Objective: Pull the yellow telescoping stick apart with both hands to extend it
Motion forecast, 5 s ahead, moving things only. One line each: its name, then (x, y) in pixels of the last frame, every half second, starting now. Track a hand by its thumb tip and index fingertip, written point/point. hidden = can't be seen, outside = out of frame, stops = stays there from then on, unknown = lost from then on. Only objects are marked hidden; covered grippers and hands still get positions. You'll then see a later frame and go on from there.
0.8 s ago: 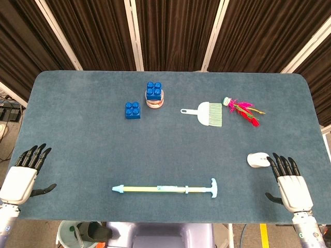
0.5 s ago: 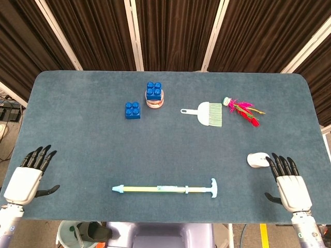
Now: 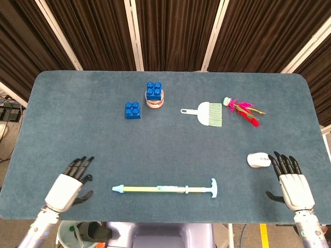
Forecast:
yellow telescoping stick with blue ends: (165, 189) (165, 189) (166, 189) (169, 183) (171, 180) (173, 178) (174, 179) (175, 179) (178, 176) (181, 171) (184, 167)
left robot hand: (93, 192)/(92, 178) (124, 197)/(127, 182) (130, 196)/(135, 182) (134, 192)/(138, 179) (137, 189)/(140, 176) (138, 187)/(141, 174) (140, 187)/(143, 174) (139, 188)/(142, 175) (136, 189)/(138, 176) (130, 187)/(132, 175) (124, 189)/(125, 176)
right robot hand: (266, 192)/(269, 155) (269, 190)/(274, 152) (273, 190)/(278, 152) (263, 193)/(266, 163) (236, 194)/(238, 172) (218, 189)/(218, 170) (208, 184)/(208, 168) (211, 180)/(210, 159) (223, 173)/(223, 146) (233, 164)/(235, 137) (246, 156)/(248, 127)

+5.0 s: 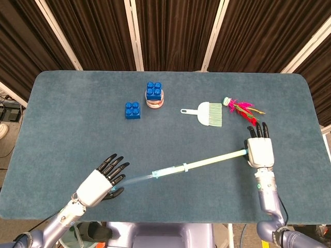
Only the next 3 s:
yellow telescoping stick with blue ends: (184, 167) (185, 168) (185, 168) (188, 168) (188, 161) (187, 154) (186, 150)
left robot hand: (124, 189)/(125, 176) (119, 193)/(121, 180) (117, 195)/(118, 182) (119, 193)/(120, 181) (115, 179)/(121, 159) (100, 173)/(101, 145) (89, 170)/(86, 138)
right robot hand: (246, 156)/(248, 127) (249, 144)/(258, 122) (254, 141)/(262, 119) (256, 141)/(264, 119) (259, 149)/(263, 118) (262, 157)/(264, 123) (264, 161)/(264, 127)

